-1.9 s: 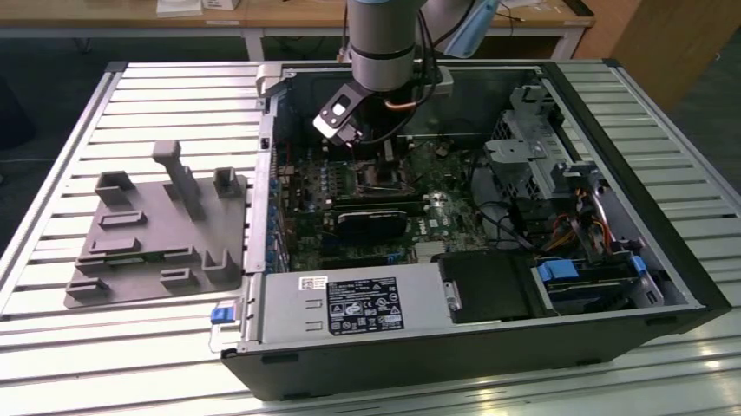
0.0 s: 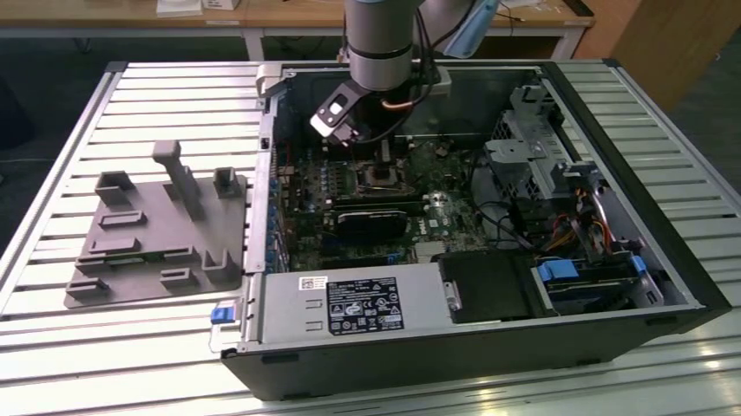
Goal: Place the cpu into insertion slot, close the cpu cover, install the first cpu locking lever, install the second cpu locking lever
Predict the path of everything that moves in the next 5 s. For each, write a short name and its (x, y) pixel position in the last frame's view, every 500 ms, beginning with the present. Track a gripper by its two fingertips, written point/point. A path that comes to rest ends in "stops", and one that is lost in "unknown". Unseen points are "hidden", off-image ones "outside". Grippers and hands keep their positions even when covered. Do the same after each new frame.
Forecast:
gripper: (382, 180)/(382, 180) (382, 180)/(382, 180) (382, 181)/(382, 181) (381, 181)/(381, 181) (382, 181)/(382, 181) (382, 179)/(382, 179) (382, 176)/(382, 176) (383, 171)/(383, 171) (384, 167)/(384, 167) stops

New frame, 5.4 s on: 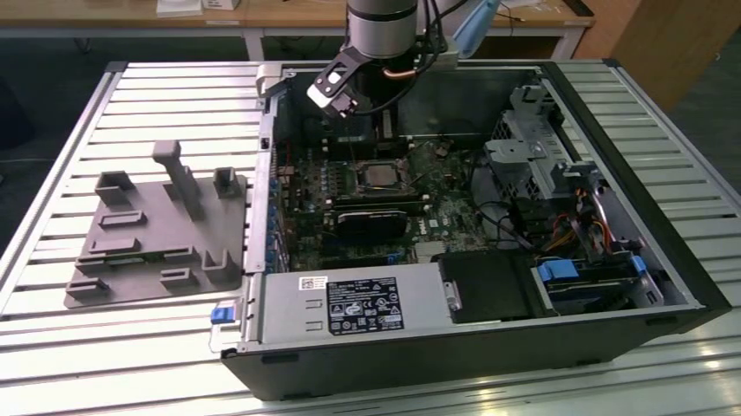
gripper: (384, 162)/(384, 162) (384, 162)/(384, 162) (384, 159)/(384, 159) (385, 155)/(385, 155) (385, 155)/(385, 155) (385, 155)/(385, 155) (389, 154)/(389, 154) (394, 154)/(394, 154) (400, 154)/(400, 154) (407, 154)/(407, 153) (415, 153)/(415, 153)

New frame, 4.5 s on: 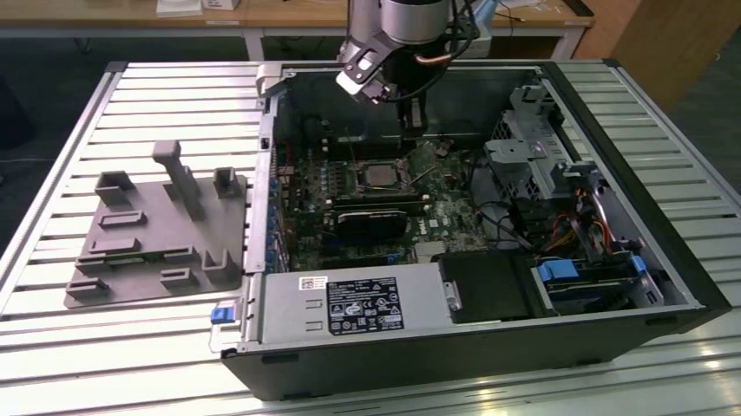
gripper: (407, 154)/(407, 153) (415, 153)/(415, 153) (424, 153)/(424, 153) (435, 152)/(435, 152) (444, 152)/(444, 152) (448, 153)/(448, 153) (446, 160)/(446, 160) (445, 162)/(445, 162) (445, 162)/(445, 162) (442, 162)/(442, 162) (436, 163)/(436, 163)

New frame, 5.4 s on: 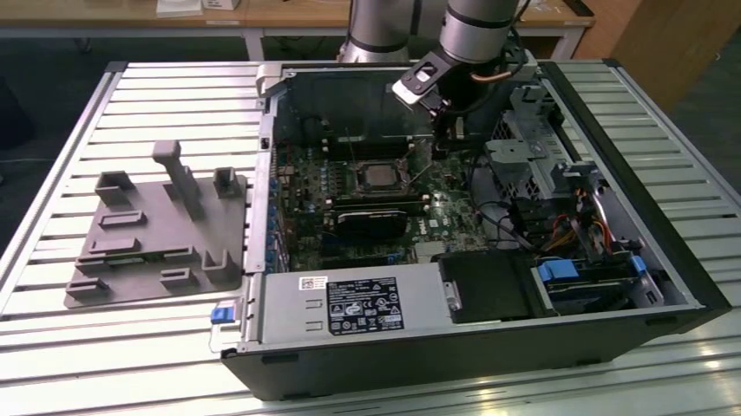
cpu locking lever: (420, 173) (419, 173) (417, 172) (416, 171) (413, 170) (410, 168) (408, 168) (405, 167) stops
gripper: (435, 163)/(435, 163) (434, 163)/(434, 163) (431, 163)/(431, 163) (427, 163)/(427, 163) (423, 164)/(423, 163) (418, 164)/(418, 164) (414, 164)/(414, 164) (410, 164)/(410, 164) stops

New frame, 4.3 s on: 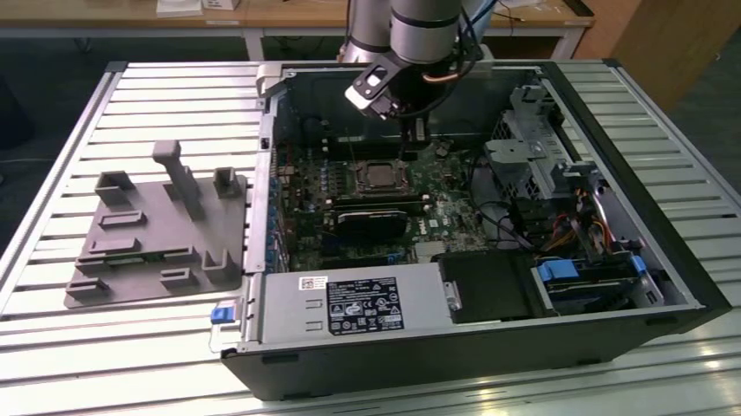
gripper: (407, 164)/(407, 164) (407, 164)/(407, 164) (407, 164)/(407, 164) (407, 163)/(407, 163) (408, 162)/(408, 162) (405, 163)/(405, 163) (398, 163)/(398, 163) (391, 164)/(391, 164) stops

